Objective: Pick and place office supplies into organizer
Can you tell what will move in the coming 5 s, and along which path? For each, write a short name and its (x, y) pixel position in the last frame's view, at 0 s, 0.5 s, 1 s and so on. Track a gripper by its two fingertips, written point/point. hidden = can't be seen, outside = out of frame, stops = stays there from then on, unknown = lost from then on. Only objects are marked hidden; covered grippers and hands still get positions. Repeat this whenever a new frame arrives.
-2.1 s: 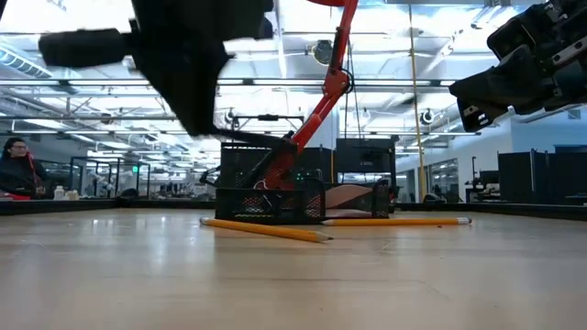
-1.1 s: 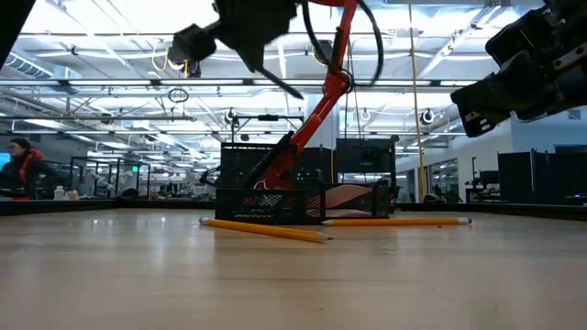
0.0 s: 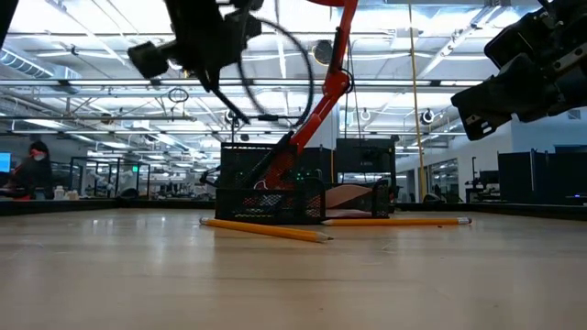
black pen: (227, 101) (231, 107) (234, 126) (229, 154) (231, 169) (232, 171) (237, 174) stops
yellow pencil: (266, 230) (266, 230) (266, 230) (270, 230) (276, 230) stops
black mesh desk organizer: (295, 188) (295, 188) (295, 188) (276, 188) stops
robot's left gripper: (211, 90)/(210, 91) (219, 86)/(217, 86) (229, 89)/(228, 89) (224, 116)/(223, 116) (227, 136)/(225, 136) (247, 129)/(226, 134) (272, 62)/(251, 79) outside outside (302, 77)/(301, 64) (301, 115)/(302, 107)

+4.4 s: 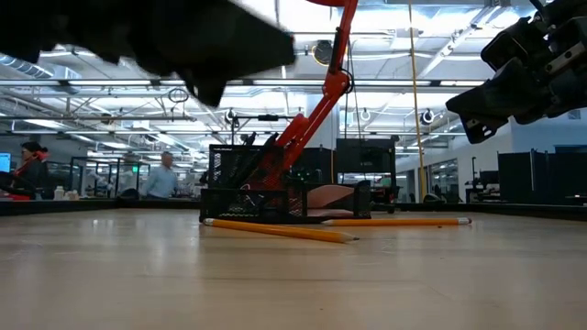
robot's left gripper: (299, 47)/(295, 31) (301, 115)/(302, 107) (301, 95)/(300, 87) outside outside (189, 0)/outside outside stops
robot's right gripper: (452, 136)/(452, 137) (452, 137)/(452, 137) (462, 136)/(462, 136) (452, 87)/(452, 88) (349, 92)/(349, 92) (227, 142)/(242, 162) (228, 190)/(250, 197) (231, 196)/(254, 207) (237, 195)/(260, 206) (234, 230)/(258, 236) (259, 257)/(278, 257)

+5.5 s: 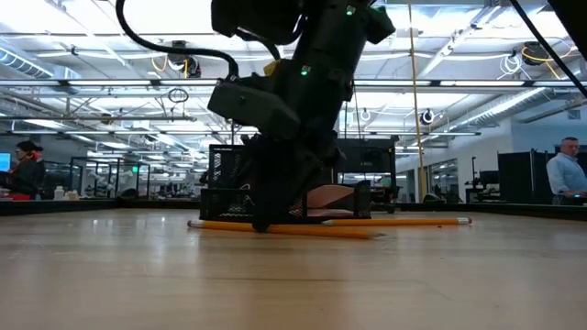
yellow pencil: (285, 229) (318, 238) (330, 241) (329, 238) (334, 233) stops
robot's right gripper: (276, 260)/(277, 260) (350, 328)/(352, 328) (334, 320)/(341, 316) (285, 220)/(297, 220) (246, 201)/(255, 198) (254, 214)/(262, 212) (238, 209)/(253, 210) (260, 258)/(273, 252) (307, 278)/(316, 268) (305, 284)/(314, 276) (313, 304)/(322, 291)

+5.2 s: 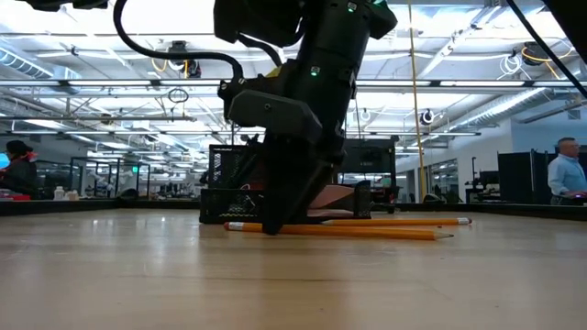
robot's left gripper: outside outside outside outside outside outside outside (132, 2)/(121, 1) (143, 20)/(135, 20) stops
robot's right gripper: (311, 301)/(320, 288) (304, 301)/(309, 295) (298, 301)/(299, 300) (261, 234)/(262, 234) (245, 208)/(245, 208) (251, 228)/(256, 228) (241, 171)/(242, 173) (266, 190)/(276, 194) (255, 212)/(268, 212) (260, 236)/(273, 232) (298, 270)/(305, 265)

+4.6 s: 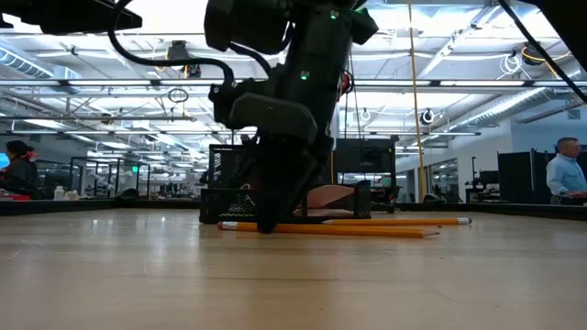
robot's left gripper: (144, 20)/(135, 20) (144, 20)/(135, 20) (144, 20)/(135, 20) (144, 20)/(135, 19) (144, 19)/(135, 18) outside (144, 10)/(137, 10) (124, 23)/(115, 25) stops
robot's right gripper: (265, 251)/(277, 245) (302, 274)/(308, 271) (312, 315)/(319, 309) (317, 314)/(323, 307) (320, 312)/(326, 301) (320, 319)/(325, 309) (324, 324)/(322, 312) (319, 323)/(317, 311) outside/(321, 322) outside/(315, 326) (305, 315)/(305, 313)

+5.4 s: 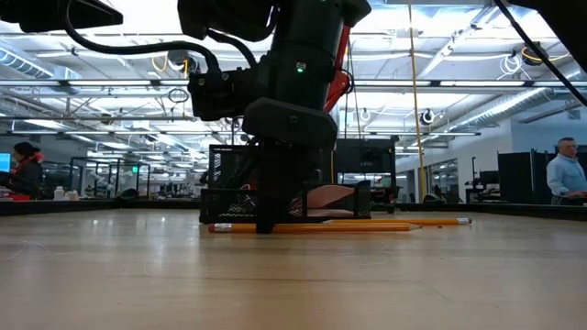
yellow pencil: (315, 227) (314, 226) (292, 191) (241, 97) (226, 39) (246, 34) (254, 65) (243, 102) (238, 122) (236, 131) (236, 137)
robot's right gripper: (269, 271)/(269, 269) (263, 252)/(263, 250) (249, 208)/(250, 207) (192, 100)/(193, 100) outside (265, 13)/(267, 15) (254, 43)/(255, 45) (244, 71)/(246, 72) (237, 98)/(239, 99) (236, 106)/(240, 108) (236, 91)/(241, 93)

